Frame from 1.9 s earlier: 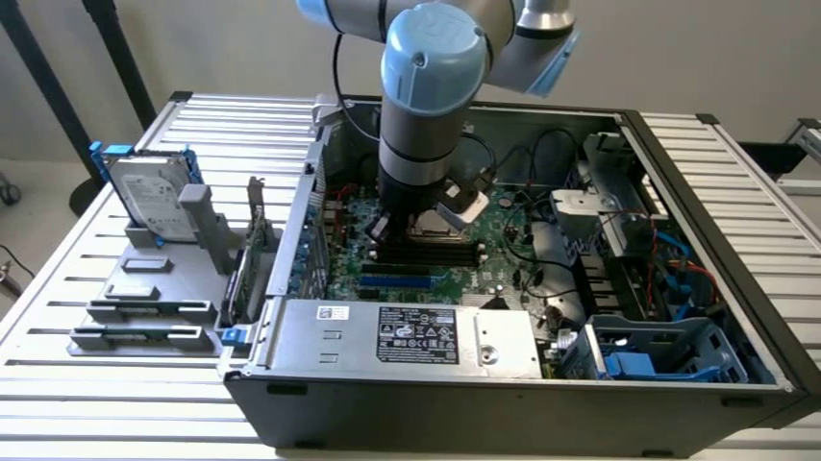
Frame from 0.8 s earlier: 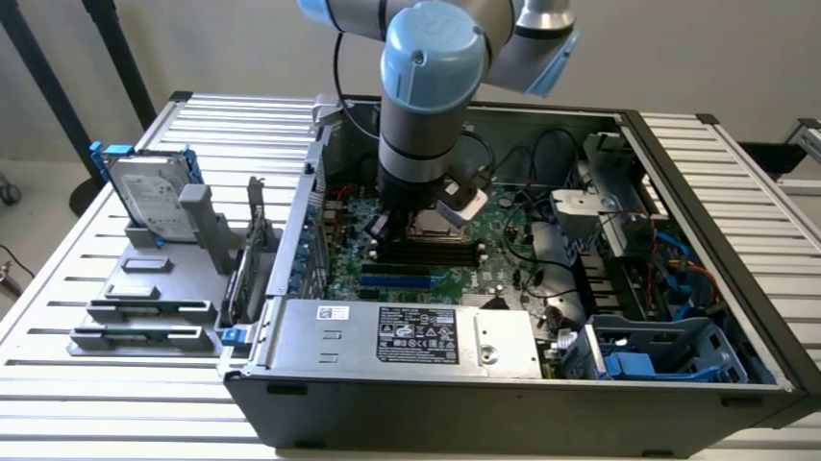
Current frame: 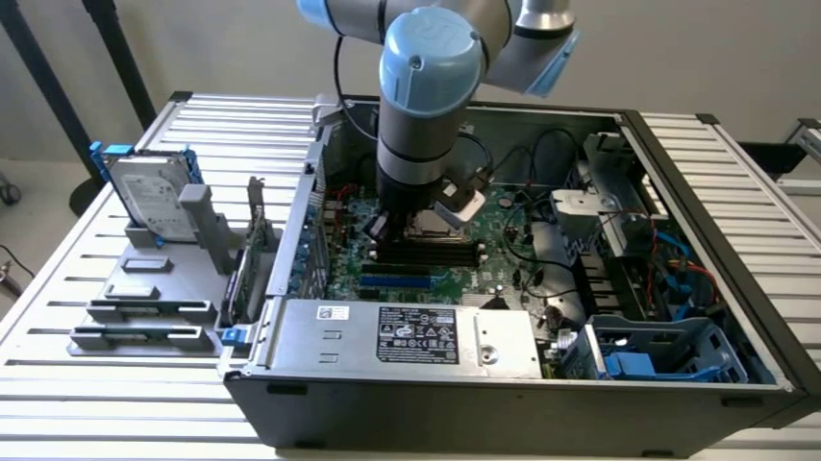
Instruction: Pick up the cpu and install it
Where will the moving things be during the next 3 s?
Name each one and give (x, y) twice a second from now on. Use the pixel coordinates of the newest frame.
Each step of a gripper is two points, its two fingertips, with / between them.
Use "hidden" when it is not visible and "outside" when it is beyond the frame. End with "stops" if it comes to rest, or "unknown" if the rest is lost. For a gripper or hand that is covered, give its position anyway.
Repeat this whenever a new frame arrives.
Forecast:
gripper: (399, 235)/(400, 235) (400, 228)/(400, 228) (400, 221)/(400, 221) (399, 213)/(399, 213) (397, 209)/(398, 209) stops

